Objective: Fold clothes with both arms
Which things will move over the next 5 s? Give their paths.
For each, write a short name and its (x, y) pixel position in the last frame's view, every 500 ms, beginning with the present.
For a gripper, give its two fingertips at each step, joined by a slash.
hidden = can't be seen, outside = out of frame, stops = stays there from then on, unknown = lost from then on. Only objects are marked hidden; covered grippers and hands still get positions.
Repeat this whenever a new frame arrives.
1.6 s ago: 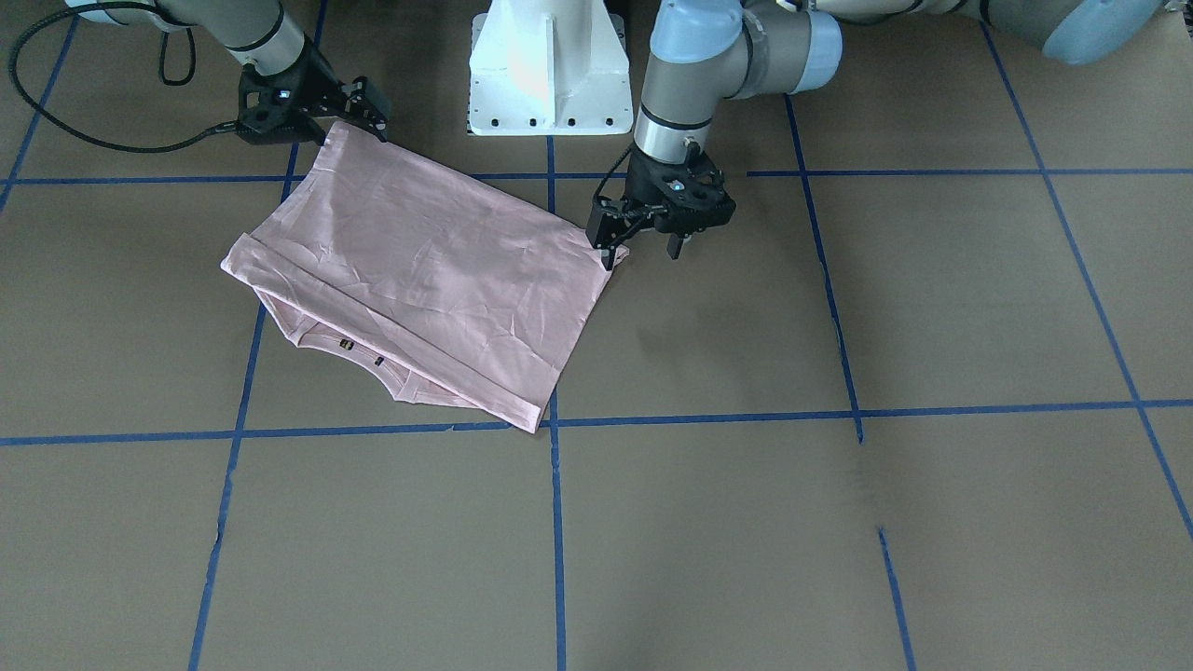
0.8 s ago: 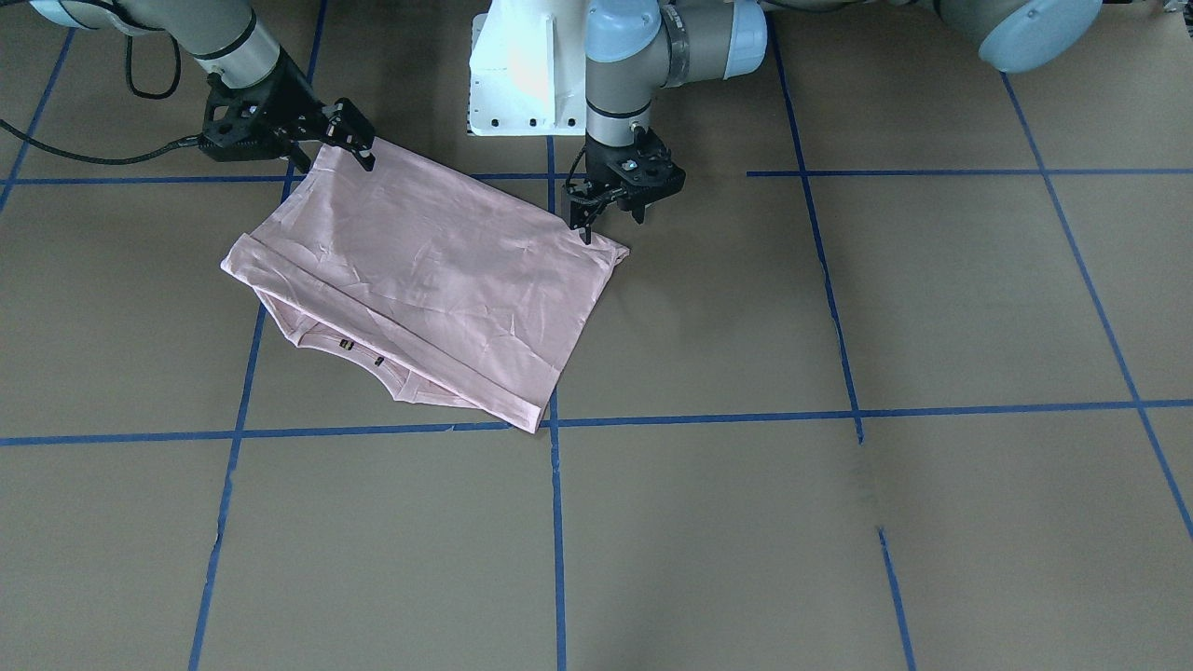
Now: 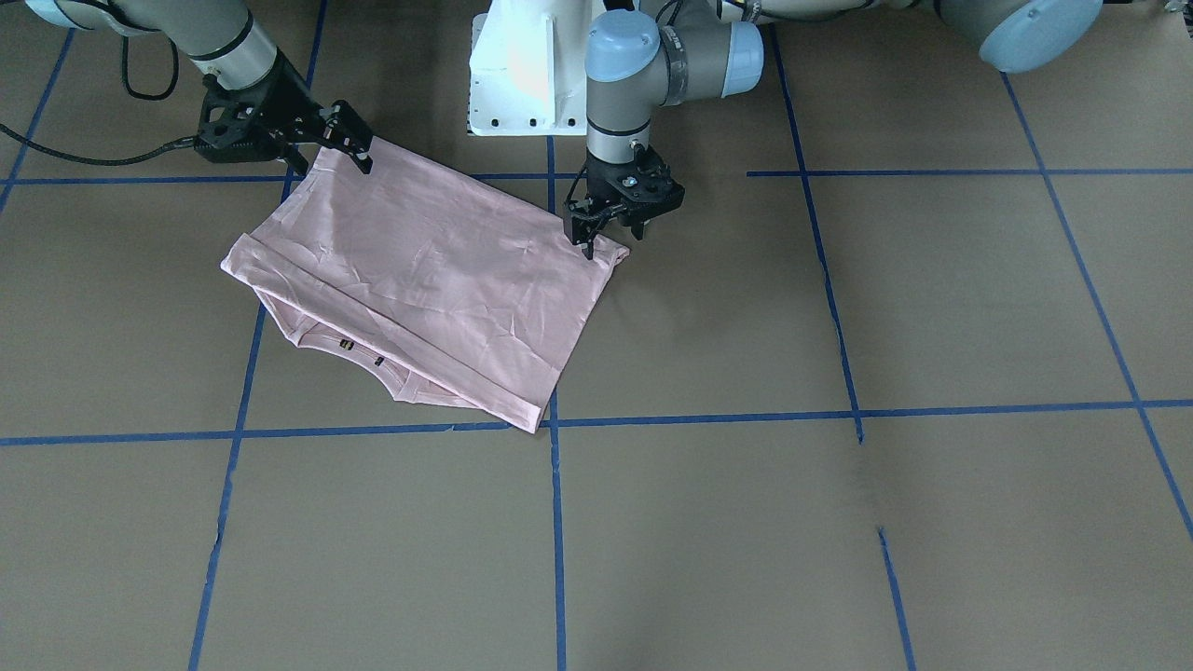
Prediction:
pink shirt: (427, 278) (427, 280) (431, 284) (469, 306) (507, 333) (539, 372) (561, 399) stops
robot's left gripper: (633, 241)/(588, 259) (625, 250)/(596, 261) (616, 264)/(615, 264) (645, 301)/(645, 301) (692, 383)/(691, 384) (692, 491)/(691, 491) (694, 543)/(684, 545) (713, 531)/(651, 542) (729, 429)/(661, 440) (712, 275)/(658, 298) (667, 207)/(625, 238)
robot's right gripper: (369, 170)/(309, 173) (368, 170)/(308, 173) (368, 170)/(309, 172) (369, 170)/(310, 172) (369, 170)/(310, 172) (363, 175)/(304, 177) (363, 183)/(304, 185) (364, 192)/(304, 195) (359, 198)/(298, 201) stops

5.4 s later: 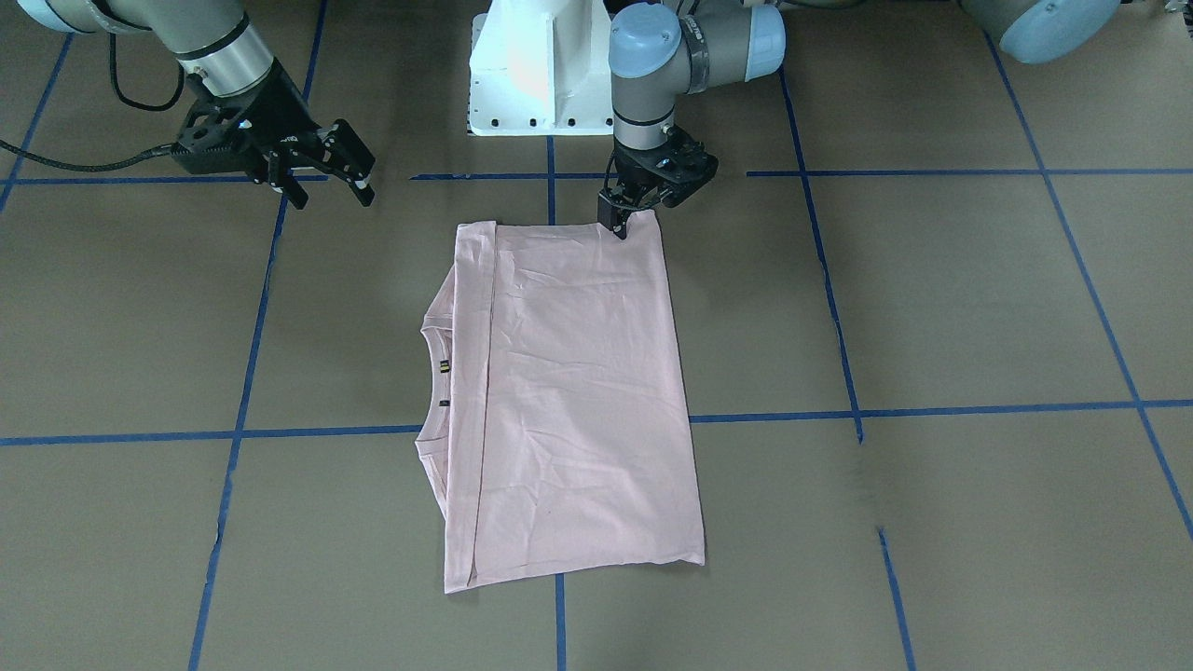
robot's left gripper: (661, 207)/(620, 238) (663, 205)/(623, 235) (654, 216)/(633, 232) (639, 220)/(638, 221) (636, 214)/(635, 215) (642, 219)/(642, 220) (649, 223)/(648, 224) stops
robot's right gripper: (369, 203)/(308, 206) (370, 203)/(308, 207) (369, 203)/(308, 207) (366, 206)/(305, 209) (368, 212)/(308, 214) (430, 224)/(372, 219) (493, 231)/(437, 220) (515, 250)/(461, 234) (514, 256)/(460, 240) (514, 254)/(461, 237) (519, 244)/(466, 228)

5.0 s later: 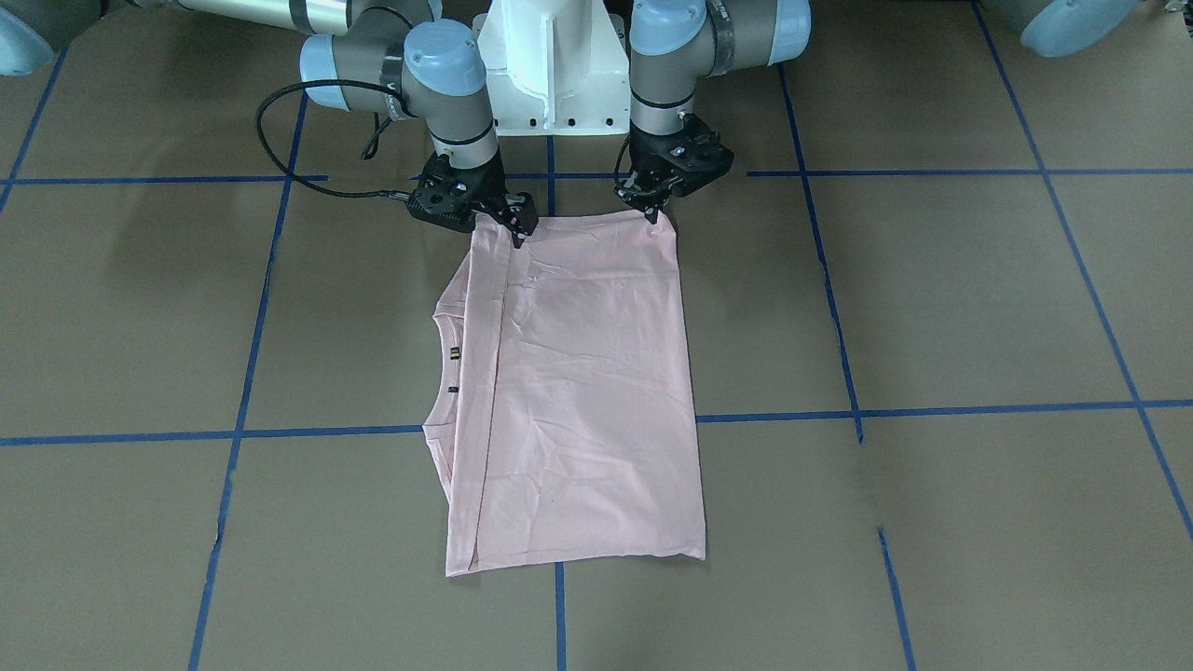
pink shirt: (569, 393) (569, 393) (569, 393) (569, 390) (569, 388) (569, 356) (569, 309) (569, 316) (569, 338) (564, 361) (558, 384)
robot's left gripper: (652, 223)/(651, 223) (650, 221)/(649, 222) (650, 221)/(649, 222) (646, 220)/(645, 220) (643, 211)/(642, 211) (640, 170)/(639, 170) (640, 124)/(639, 124) (653, 161)/(652, 161) (651, 234)/(651, 235) (659, 297)/(658, 297) (706, 438)/(682, 450)
robot's right gripper: (519, 244)/(467, 228) (516, 243)/(472, 230) (506, 240)/(486, 235) (503, 232)/(499, 231) (500, 224)/(496, 223) (485, 189)/(481, 188) (485, 158)/(481, 158) (486, 187)/(481, 187) (492, 247)/(488, 246) (492, 307)/(487, 306) (490, 477)/(472, 469)

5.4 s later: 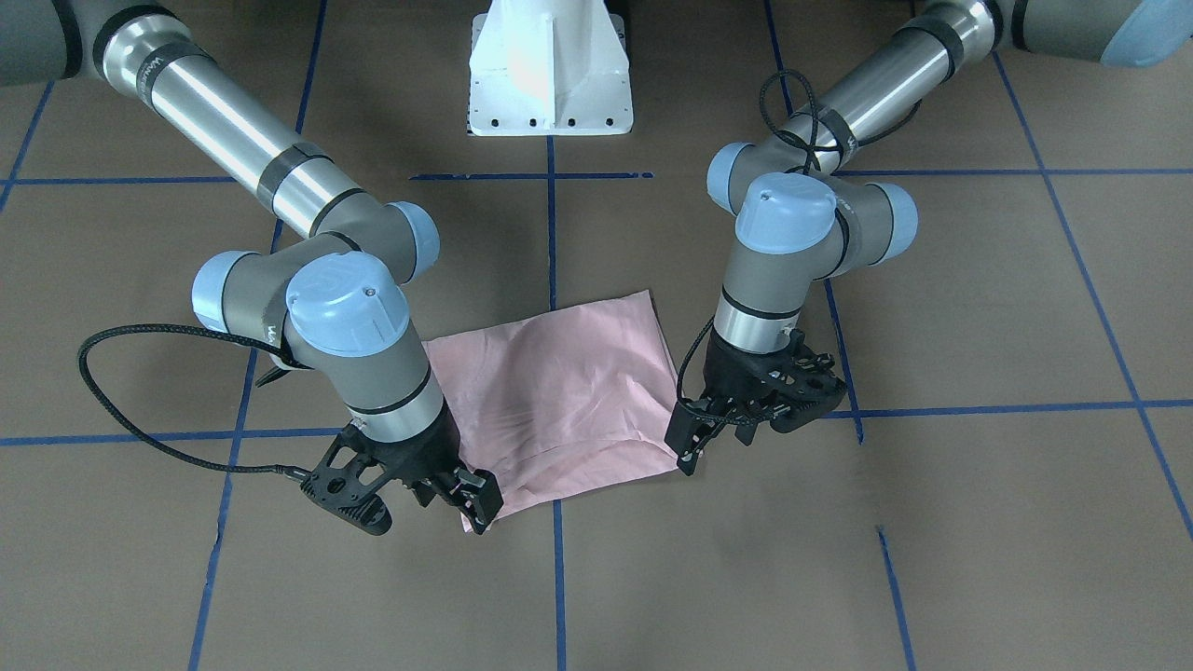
robot's left gripper: (741, 447)/(686, 474) (811, 431)/(750, 449) (993, 378)/(916, 382) (1191, 327)/(1097, 318) outside/(1191, 257) outside/(1188, 253) outside outside outside stops
robot's right gripper: (483, 533)/(426, 505) (408, 556)/(340, 529) (173, 504)/(91, 499) outside outside outside outside outside outside stops

